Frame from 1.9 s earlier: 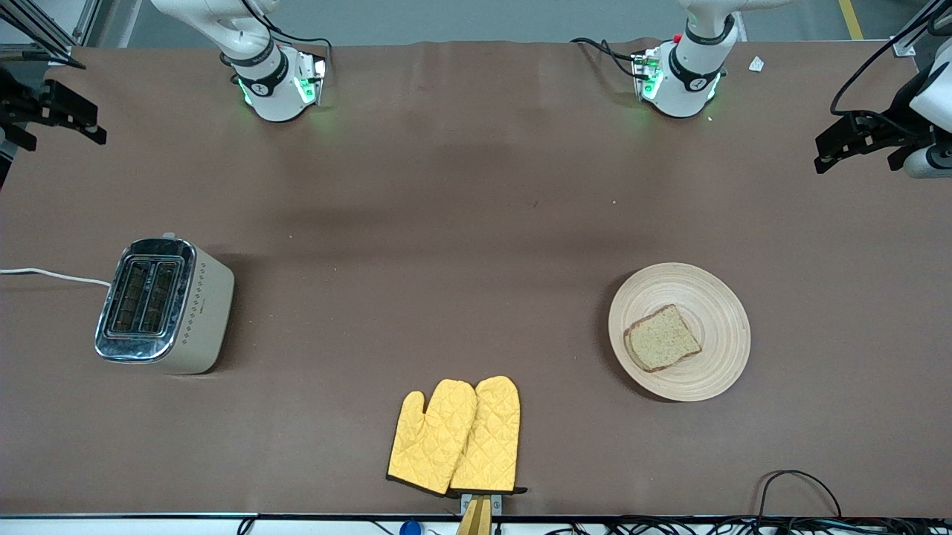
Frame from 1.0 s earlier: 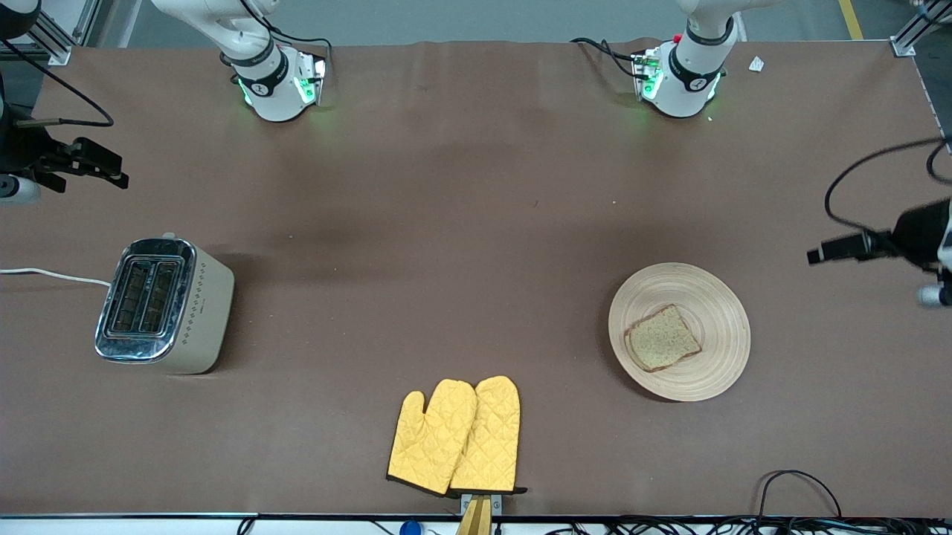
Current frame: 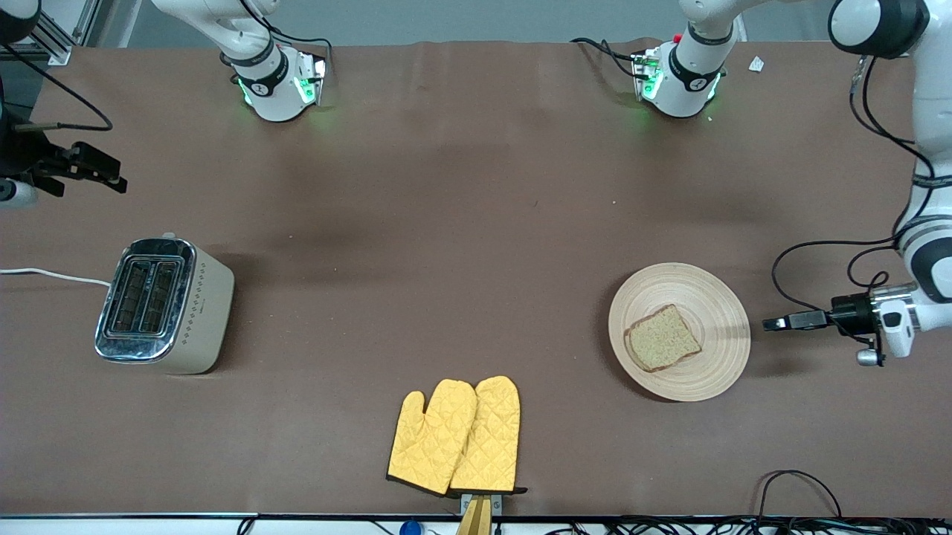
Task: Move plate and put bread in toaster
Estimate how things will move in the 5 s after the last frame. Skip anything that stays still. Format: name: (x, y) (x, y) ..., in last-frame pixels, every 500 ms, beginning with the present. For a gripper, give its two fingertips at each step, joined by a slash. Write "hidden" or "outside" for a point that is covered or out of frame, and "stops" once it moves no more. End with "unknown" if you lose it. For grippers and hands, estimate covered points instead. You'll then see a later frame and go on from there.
round wooden plate: (680, 331) (680, 331) (679, 331) (665, 331) (595, 330) (526, 329) (464, 303) (419, 281) stops
slice of bread: (662, 339) (662, 339) (661, 339) (647, 338) (577, 337) (508, 335) (447, 309) (403, 287) stops
robot's left gripper: (765, 327)/(773, 327) (731, 329)/(735, 331) (723, 329)/(725, 331) (724, 330)/(725, 331) (695, 341)/(695, 342) (586, 336)/(587, 337) (491, 298)/(493, 299) (463, 278)/(465, 279) (469, 289)/(484, 294) (535, 341)/(556, 343) (621, 370)/(639, 373)
robot's right gripper: (66, 191)/(124, 188) (74, 228)/(128, 227) (71, 235)/(126, 233) (92, 226)/(148, 222) (84, 210)/(139, 206) (80, 210)/(134, 208) (80, 221)/(133, 218) (163, 245)/(211, 238) (281, 251)/(324, 242) (336, 279)/(369, 272) (369, 283)/(396, 278)

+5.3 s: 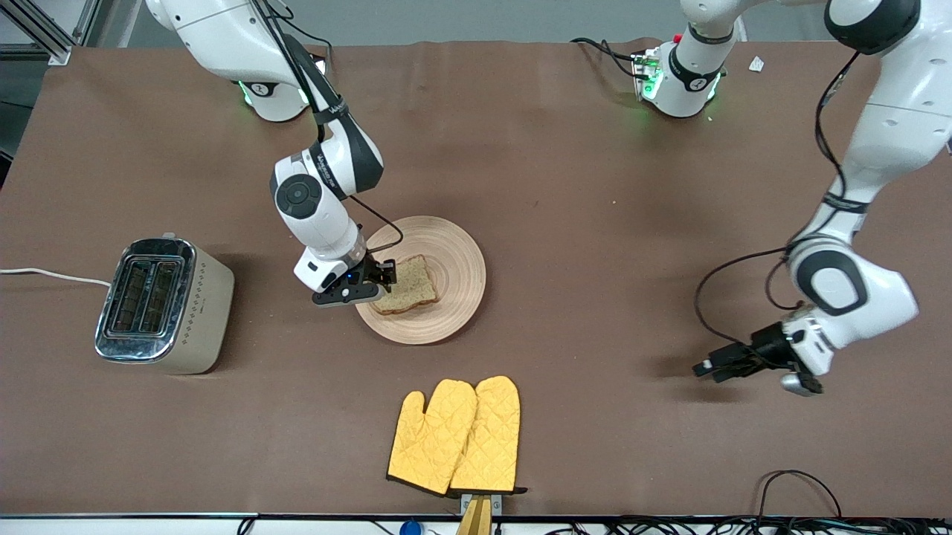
slice of bread: (402, 285) (402, 285) (402, 285) (403, 285) (406, 284) (398, 277) (355, 246) (283, 261) (211, 278) (140, 294) (142, 297)
robot's left gripper: (696, 374)/(714, 380) (778, 355)/(796, 363) (775, 320)/(811, 321) (805, 232)/(866, 227) (818, 189)/(882, 184) (802, 184)/(866, 181) (790, 172)/(854, 171) (796, 176)/(860, 174) (809, 176)/(874, 176) (815, 175)/(880, 174) (827, 171)/(892, 169)
robot's right gripper: (363, 293)/(388, 289) (363, 295)/(383, 292) (362, 297)/(380, 294) (365, 298)/(382, 296) (373, 300)/(378, 299) (377, 291)/(380, 290) (322, 251)/(325, 250) (207, 247)/(212, 247) (133, 251)/(137, 253) (84, 264)/(89, 266) (84, 272)/(88, 273)

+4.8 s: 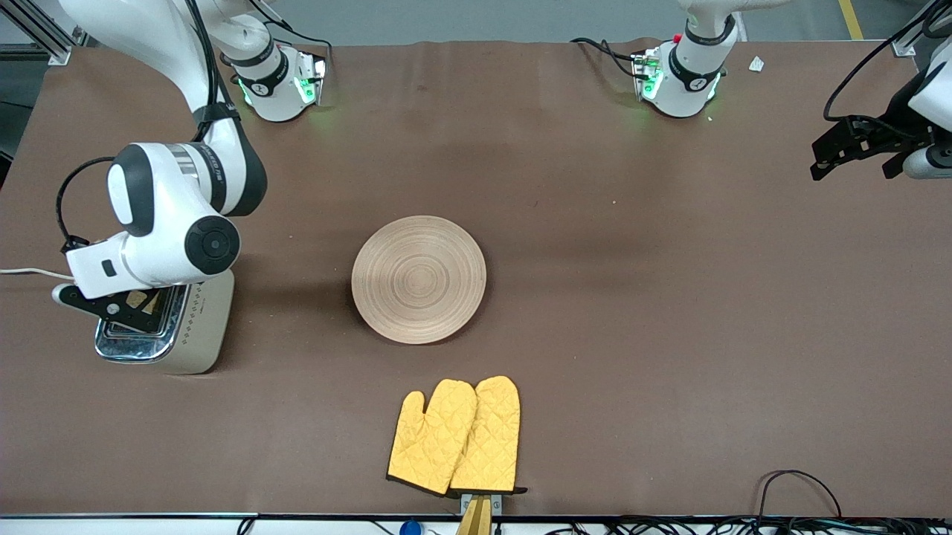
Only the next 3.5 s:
robot's left gripper: (817, 175)/(882, 173) (834, 168)/(900, 166) (847, 169)/(914, 165) (840, 176)/(906, 173) (840, 182)/(905, 179) (838, 182)/(903, 179) (830, 182)/(895, 180) (803, 185)/(868, 185)
robot's right gripper: (85, 267)/(89, 269) (83, 275)/(88, 276) (98, 282)/(102, 283) (118, 291)/(122, 292) (139, 296)/(151, 300) (182, 275)/(229, 293) (194, 248)/(250, 269) (90, 216)/(157, 223)

